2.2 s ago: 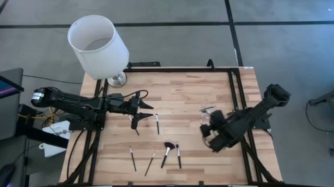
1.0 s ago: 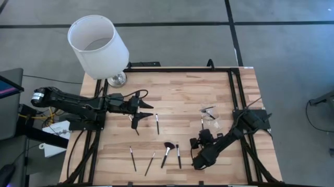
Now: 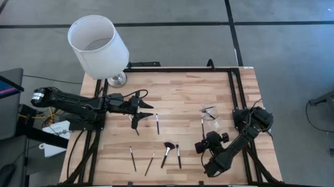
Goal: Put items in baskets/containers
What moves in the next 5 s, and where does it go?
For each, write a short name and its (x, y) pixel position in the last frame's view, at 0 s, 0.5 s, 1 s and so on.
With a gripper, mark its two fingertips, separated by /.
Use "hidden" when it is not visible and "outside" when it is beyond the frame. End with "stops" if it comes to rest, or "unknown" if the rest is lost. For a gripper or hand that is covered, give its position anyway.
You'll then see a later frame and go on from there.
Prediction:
small flat makeup brush: (158, 124) (158, 124) (158, 124) (158, 124) hidden (177, 129) (184, 136) stops
thin makeup brush: (203, 127) (202, 128) (198, 129) (193, 133) (184, 131) (178, 129) (177, 127) (179, 127) (183, 124) (192, 124) (194, 125)
robot's left gripper: (153, 108)/(153, 114) (153, 108)/(153, 114) (153, 108)/(153, 114) (154, 117)/(154, 122) (171, 129)/(172, 132) (175, 127)/(176, 130) (176, 126)/(177, 129) (177, 123)/(177, 127) (177, 123)/(177, 127) (176, 123)/(176, 127) (167, 119)/(166, 123)
robot's right gripper: (203, 135)/(208, 133) (201, 136)/(205, 135) (201, 135)/(201, 134) (196, 138)/(196, 138) (188, 136)/(188, 136) (183, 134)/(183, 134) (181, 133)/(181, 133) stops

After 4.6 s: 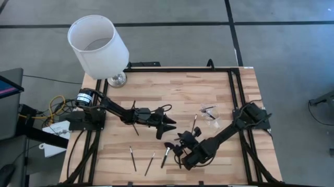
small flat makeup brush: (185, 137) (185, 137) (185, 137) (185, 137) (185, 137) (185, 137) (185, 137) (183, 136) (175, 132) (170, 132) (169, 132)
robot's left gripper: (176, 123)/(176, 128) (162, 117)/(161, 122) (147, 116)/(146, 121) (148, 113)/(147, 118) (148, 111)/(147, 115) (148, 108)/(148, 113) (148, 108)/(148, 113) (156, 124)/(156, 128) (165, 130)/(164, 135) stops
robot's right gripper: (178, 134)/(178, 134) (178, 132)/(179, 131) (185, 136)/(186, 130) (197, 127)/(197, 122) (191, 132)/(191, 127) (184, 140)/(183, 136) (183, 139)/(183, 136) (179, 135)/(179, 134) (169, 133)/(169, 132) (166, 133)/(166, 132) (165, 133)/(165, 132)

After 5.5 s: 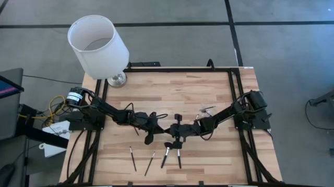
small flat makeup brush: (169, 131) (169, 131) (171, 124) (172, 115) (171, 114) (171, 115) (172, 117) (184, 118) (196, 118) (204, 119) (207, 120)
robot's left gripper: (164, 131)/(164, 132) (164, 131)/(164, 132) (166, 124)/(166, 125) (166, 114)/(166, 115) (166, 114)/(166, 115) (166, 114)/(166, 115) (166, 117)/(166, 118) (166, 116)/(166, 118) (166, 113)/(166, 118) stops
robot's right gripper: (165, 132)/(165, 132) (164, 132)/(165, 130) (176, 130)/(177, 127) (179, 120)/(180, 118) (171, 116)/(172, 113) (170, 118)/(171, 111) (169, 118)/(169, 116) (169, 115)/(169, 114) (184, 118)/(184, 117) (215, 116)/(216, 116) (217, 122)/(218, 121)

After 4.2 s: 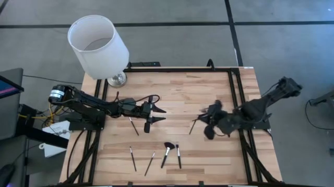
small flat makeup brush: (201, 118) (205, 119) (209, 120) (212, 121) hidden hidden hidden (212, 124) (212, 123) (211, 123) hidden
clear plastic brush holder: (211, 118) (211, 118) (211, 118) (211, 118) (211, 118) (211, 118) (210, 118) (209, 118) (209, 118) (208, 117) (205, 112)
slim black makeup brush: (208, 108) (208, 108) (208, 108) (208, 108) (208, 108) (208, 108) (207, 107) (205, 107) (205, 107) (205, 106) (201, 103)
thick powder brush: (209, 114) (209, 114) (209, 114) (209, 114) (209, 114) (209, 114) (207, 113) (206, 114) (206, 114) (205, 113) (202, 109)
robot's right gripper: (198, 118)/(198, 117) (216, 120)/(217, 119) (217, 123)/(218, 122) (216, 125)/(218, 123) (199, 130)/(203, 126) (190, 126)/(193, 124) (190, 125)/(194, 124) (192, 128)/(196, 127) (213, 141)/(213, 141) (221, 134)/(221, 134) (221, 122)/(221, 122)

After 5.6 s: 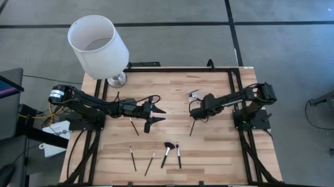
thin makeup brush: (193, 126) (193, 126) (193, 126) hidden hidden hidden (192, 125) (192, 128) (190, 131) (186, 129) (180, 127)
robot's left gripper: (166, 113)/(165, 119) (166, 113)/(165, 119) (166, 113)/(166, 118) (166, 113)/(166, 118) (166, 113)/(165, 119) (166, 113)/(165, 119) (166, 114)/(165, 119) (165, 114)/(165, 119) (166, 123)/(166, 126) (166, 121)/(167, 123) (168, 116)/(168, 118)
robot's right gripper: (218, 106)/(218, 106) (204, 123)/(204, 123) (200, 121)/(201, 121) (192, 118)/(195, 118) (193, 119)/(196, 119) (193, 119)/(196, 119) (191, 121)/(194, 121) (193, 120)/(194, 120) (189, 122)/(190, 122) (184, 122)/(184, 122) (177, 121)/(177, 121)

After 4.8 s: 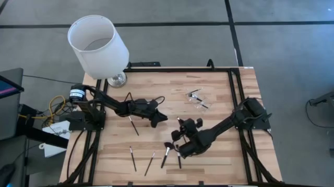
thin makeup brush: (183, 127) (176, 127) (178, 122) (176, 120) (174, 123) (174, 123) (174, 123) (174, 124) (176, 120) (184, 109) (192, 99)
robot's left gripper: (167, 118)/(168, 119) (168, 115)/(167, 117) (168, 115)/(168, 118) (168, 117)/(168, 119) (168, 115)/(168, 118) (168, 115)/(167, 118) (168, 116)/(167, 117) (168, 116)/(168, 117) (168, 114)/(168, 115) (176, 103)/(176, 103) (186, 95)/(186, 95)
robot's right gripper: (179, 120)/(179, 120) (172, 122)/(172, 121) (174, 118)/(174, 118) (175, 110)/(175, 110) (169, 118)/(170, 118) (168, 117)/(168, 117) (168, 116)/(168, 116) (167, 117)/(168, 116) (167, 117)/(168, 116) (185, 114)/(187, 112) (187, 124)/(188, 122)

